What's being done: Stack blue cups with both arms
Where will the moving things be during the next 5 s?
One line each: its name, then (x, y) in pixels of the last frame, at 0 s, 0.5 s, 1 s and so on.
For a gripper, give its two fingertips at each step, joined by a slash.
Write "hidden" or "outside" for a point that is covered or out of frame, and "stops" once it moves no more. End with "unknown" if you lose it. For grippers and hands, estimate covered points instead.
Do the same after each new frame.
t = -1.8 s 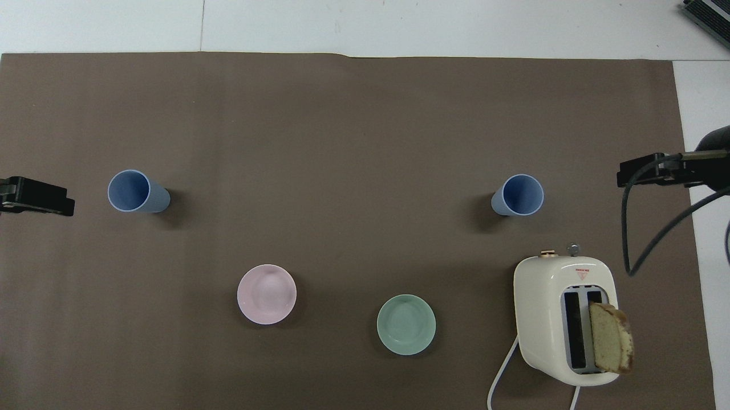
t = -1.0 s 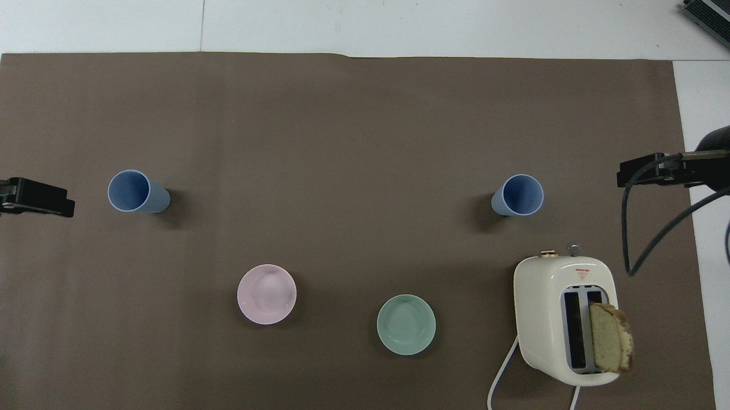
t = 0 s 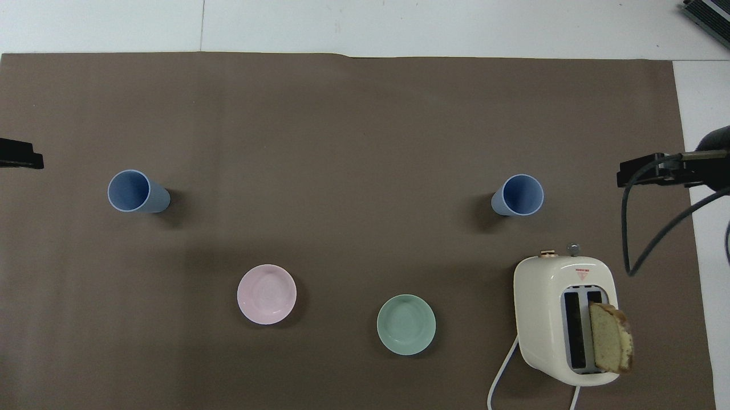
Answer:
blue cup: (137, 192) (137, 192) (137, 192) (137, 192) (135, 187) (142, 162) (218, 155) (310, 177) (338, 194) stops
robot's left gripper: (27, 160)/outside (74, 165)/(22, 174) (111, 185)/(65, 193) (115, 190)/(76, 197) (112, 193)/(106, 194) (96, 169)/(93, 169) (181, 156)/(178, 157) (295, 181)/(292, 181) (320, 202)/(318, 203) (326, 195)/(313, 200) (325, 169)/(281, 185)

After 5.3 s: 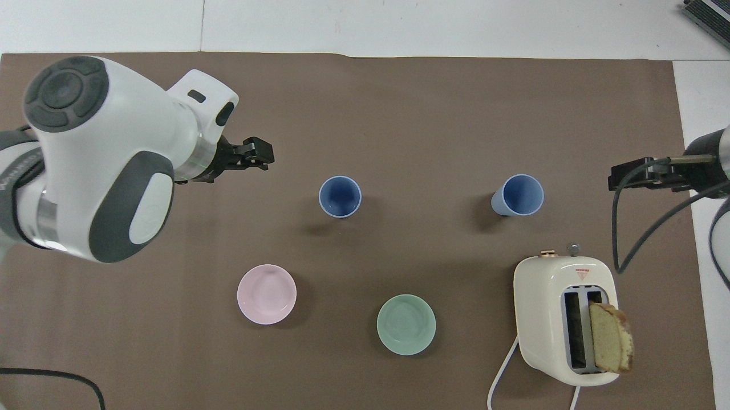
blue cup: (518, 196) (518, 196) (518, 196) (518, 196) (518, 196) (514, 192) (501, 181) (447, 162) (379, 164) (342, 172) (342, 177)
robot's left gripper: (275, 162)/(226, 175) (179, 176)/(124, 180) (95, 187)/(33, 185) (53, 202)/outside (63, 204)/outside stops
robot's right gripper: (673, 184)/(614, 183) (629, 181)/(577, 181) (581, 174)/(536, 176) (562, 183)/(521, 184) (560, 187)/(519, 189) (541, 190)/(532, 191) (523, 183)/(521, 183) (480, 165)/(478, 165) (396, 173)/(393, 172) (371, 179)/(368, 178) (369, 186)/(367, 186)

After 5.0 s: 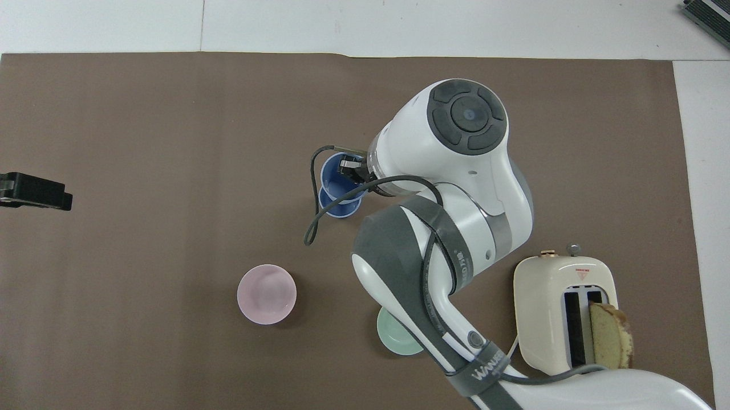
blue cup: (342, 178) (343, 189) (341, 190) (343, 189) (343, 190) stops
robot's right gripper: (370, 187)/(367, 186) (370, 198)/(368, 197) (366, 199)/(363, 198) (367, 197)/(365, 197) (366, 198)/(364, 197) (371, 200)/(359, 196) (387, 201)/(345, 188) (424, 176)/(379, 158) (510, 155)/(460, 140) (615, 144)/(557, 139) (665, 161)/(602, 160)

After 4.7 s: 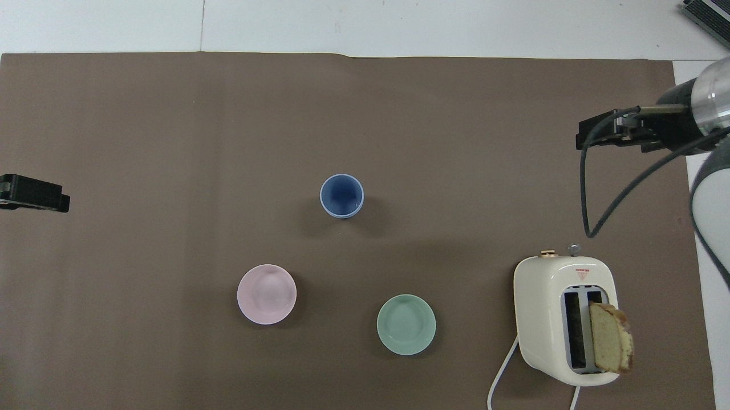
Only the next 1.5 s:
robot's right gripper: (637, 145)/(577, 143) (667, 169)/(604, 167) (672, 172)/(609, 170) (672, 173)/(610, 170)

